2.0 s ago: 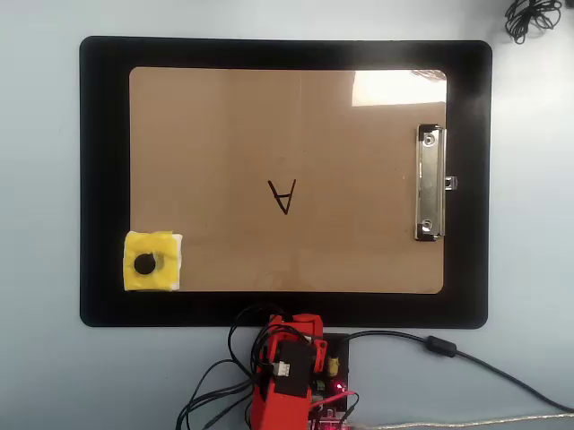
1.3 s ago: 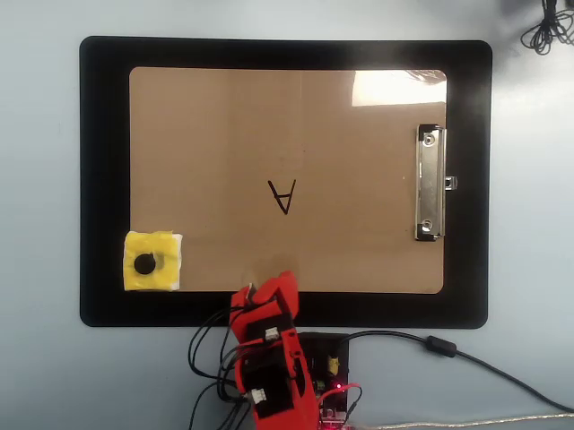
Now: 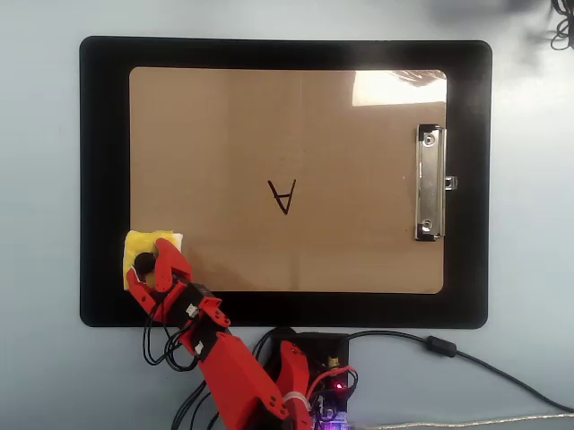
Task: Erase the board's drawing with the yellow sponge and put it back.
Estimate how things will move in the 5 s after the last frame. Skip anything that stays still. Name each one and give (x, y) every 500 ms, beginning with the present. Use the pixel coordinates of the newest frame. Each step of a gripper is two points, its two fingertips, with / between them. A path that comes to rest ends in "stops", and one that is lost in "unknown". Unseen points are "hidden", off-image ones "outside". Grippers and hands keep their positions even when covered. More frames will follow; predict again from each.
yellow sponge with black knob: (152, 261) (153, 261) (200, 254) (260, 235) (288, 205) (288, 203) (283, 222) (281, 234) (283, 235) (284, 236) (291, 229)
red robot gripper: (131, 271)/(161, 239) (133, 269)/(155, 244) (181, 255)/(208, 239) (243, 227)/(272, 222) (272, 193)/(301, 192) (273, 189)/(300, 189) (268, 209)/(296, 208) (266, 222)/(294, 220) (268, 223)/(295, 221) (269, 224)/(296, 222) (278, 216)/(304, 215)

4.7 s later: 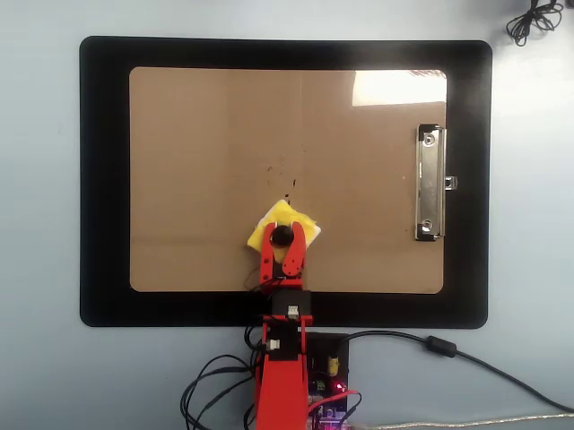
yellow sponge with black knob: (284, 236) (296, 224) (294, 219) (283, 219) (276, 215) (273, 209) (266, 170) (200, 230) (144, 261) (140, 256) (140, 254)
red robot gripper: (270, 224)/(296, 222) (283, 210)/(309, 211) (282, 205)/(308, 206) (270, 206)/(296, 205) (263, 202)/(289, 201) (259, 196)/(285, 194) (252, 158)/(278, 155) (180, 225)/(206, 211) (122, 261)/(143, 238) (120, 265)/(147, 236) (128, 285)/(167, 250)

